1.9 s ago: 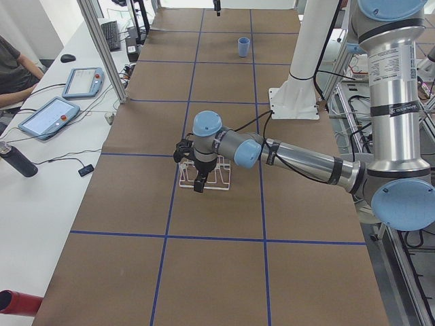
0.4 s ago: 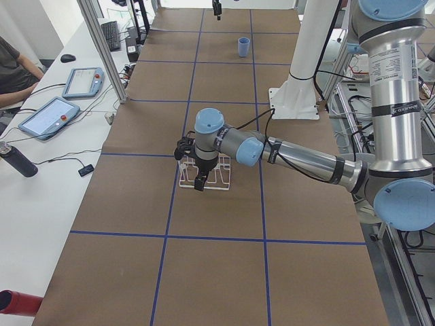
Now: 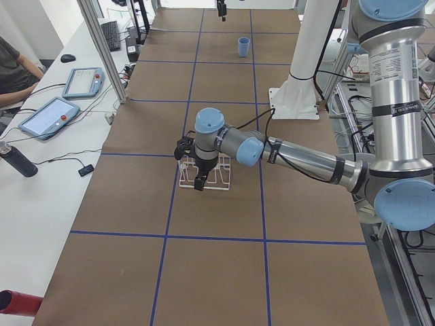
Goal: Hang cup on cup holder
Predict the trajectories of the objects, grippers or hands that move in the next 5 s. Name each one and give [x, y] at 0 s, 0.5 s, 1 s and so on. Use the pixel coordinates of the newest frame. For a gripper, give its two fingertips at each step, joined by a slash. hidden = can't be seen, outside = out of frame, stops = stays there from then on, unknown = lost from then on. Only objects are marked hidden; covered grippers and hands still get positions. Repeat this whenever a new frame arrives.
light blue cup: [243, 47] [243, 47] [243, 47] [243, 47] [243, 46] [241, 43] [238, 41] [230, 48] [221, 55] [217, 56] [214, 53]
robot's left gripper: [200, 189]/[208, 171] [200, 188]/[208, 170] [200, 188]/[208, 170] [200, 187]/[208, 169] [200, 187]/[208, 169] [200, 187]/[208, 169] [198, 185]/[207, 167] [187, 162]/[199, 147] [182, 138]/[191, 122] [188, 110]/[192, 92] [196, 91]/[197, 72]
robot's right gripper: [223, 20]/[219, 16] [227, 27]/[223, 23] [236, 36]/[231, 32] [241, 39]/[235, 35] [243, 43]/[238, 40] [242, 42]/[241, 42] [235, 36]/[235, 36] [219, 45]/[219, 44] [217, 54]/[217, 54] [216, 54]/[216, 54] [213, 55]/[213, 55]

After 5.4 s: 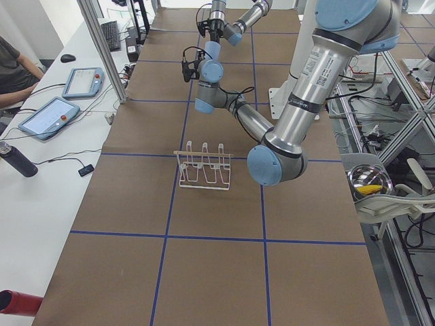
light blue cup: [212, 51] [214, 46] [216, 41] [219, 38] [221, 38] [222, 38] [223, 38] [223, 38] [215, 43] [205, 49] [196, 59]
robot's left gripper: [202, 76]/[200, 57] [203, 68]/[198, 51] [209, 61]/[203, 44] [216, 58]/[210, 42] [219, 57]/[214, 41] [223, 54]/[217, 39] [224, 53]/[218, 38] [224, 52]/[219, 38] [225, 49]/[220, 37] [212, 53]/[208, 40] [198, 69]/[196, 54]
robot's right gripper: [213, 54]/[213, 55] [215, 48]/[216, 48] [217, 43]/[217, 44] [222, 44]/[223, 44] [224, 43]/[224, 44] [225, 44]/[226, 45] [225, 44]/[226, 45] [225, 43]/[226, 44] [222, 39]/[227, 47] [221, 33]/[226, 48] [215, 38]/[214, 50]

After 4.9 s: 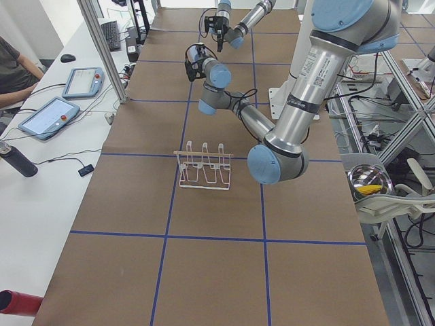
light blue cup: [197, 53] [193, 77] [189, 101] [193, 119] [192, 129] [190, 135] [188, 139] [186, 142] [186, 142] [186, 143] [188, 146]
robot's left gripper: [200, 64]/[197, 49] [190, 86]/[189, 71] [189, 106]/[190, 93] [191, 121]/[194, 111] [188, 132]/[192, 122] [187, 135]/[190, 125] [183, 140]/[187, 129] [181, 145]/[185, 134] [181, 147]/[185, 136] [182, 146]/[186, 135] [180, 141]/[186, 126]
robot's right gripper: [217, 37]/[217, 50] [209, 40]/[205, 45] [200, 31]/[197, 30] [197, 24]/[194, 21] [196, 21]/[192, 17] [203, 18]/[199, 14] stops

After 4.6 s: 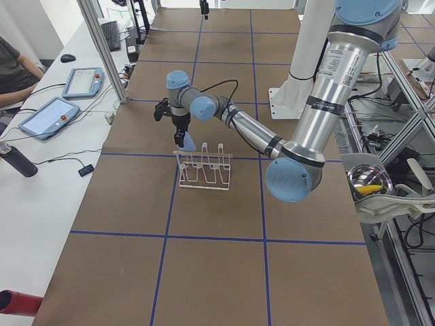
light blue cup: [186, 143] [188, 147] [190, 151] hidden hidden hidden hidden hidden hidden hidden [190, 151]
robot's left gripper: [182, 146]/[186, 135] [180, 140]/[185, 126] [177, 152]/[185, 137] [176, 182]/[187, 165] [182, 195]/[190, 175] [182, 193]/[190, 173] [184, 189]/[192, 169] [189, 188]/[194, 168] [191, 190]/[195, 169] [198, 194]/[202, 173] [203, 195]/[206, 173]
robot's right gripper: [205, 19]/[202, 14] [205, 19]/[202, 14] [204, 16]/[201, 11] [208, 8]/[206, 3] [214, 8]/[212, 3] stops

